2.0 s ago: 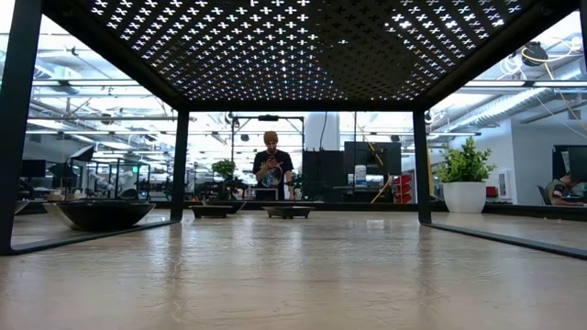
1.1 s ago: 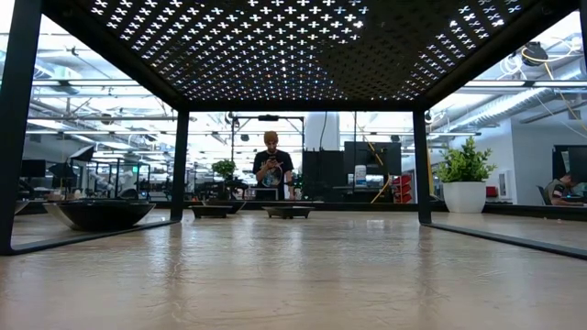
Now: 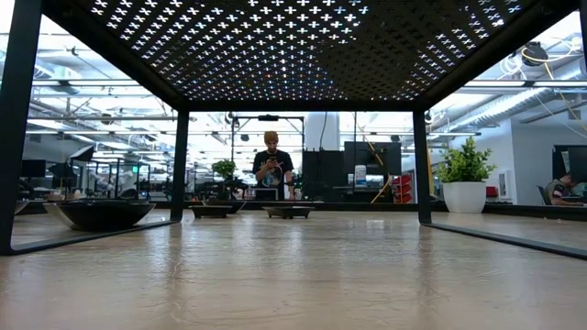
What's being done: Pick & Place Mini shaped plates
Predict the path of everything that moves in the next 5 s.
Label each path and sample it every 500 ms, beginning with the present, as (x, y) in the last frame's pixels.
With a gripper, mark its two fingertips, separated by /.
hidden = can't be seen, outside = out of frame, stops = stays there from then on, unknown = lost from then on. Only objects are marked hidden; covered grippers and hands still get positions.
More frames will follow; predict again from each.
small black plate: (211, 212) (211, 212) (211, 212) (211, 212) (211, 212) (211, 212) (208, 212) (204, 212) (205, 211) (216, 193) hidden
left gripper: outside outside outside outside outside (183, 202)/(204, 198) (184, 211)/(205, 205) (188, 216)/(207, 209) (193, 215)/(203, 209) (201, 195)/(206, 191) outside

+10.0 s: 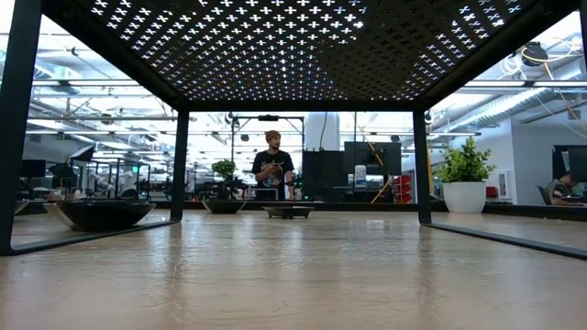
small black plate: (288, 212) (288, 212) (288, 212) (288, 212) (288, 212) (289, 212) (292, 212) (294, 212) (296, 212) (297, 212) (275, 208)
left gripper: outside outside outside outside (221, 152)/(231, 145) (244, 194)/(249, 182) (257, 215)/(266, 205) (260, 212)/(273, 202) (265, 212)/(280, 201) (270, 215)/(283, 204) (278, 214)/(283, 208)

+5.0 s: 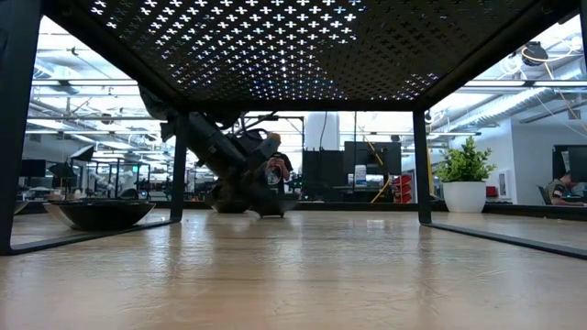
small black plate: (275, 208) (274, 212) (261, 159) hidden hidden hidden hidden hidden hidden hidden hidden
left gripper: (278, 214)/(283, 208) (272, 210)/(277, 205) (255, 156)/(260, 152) outside outside outside outside outside outside outside outside

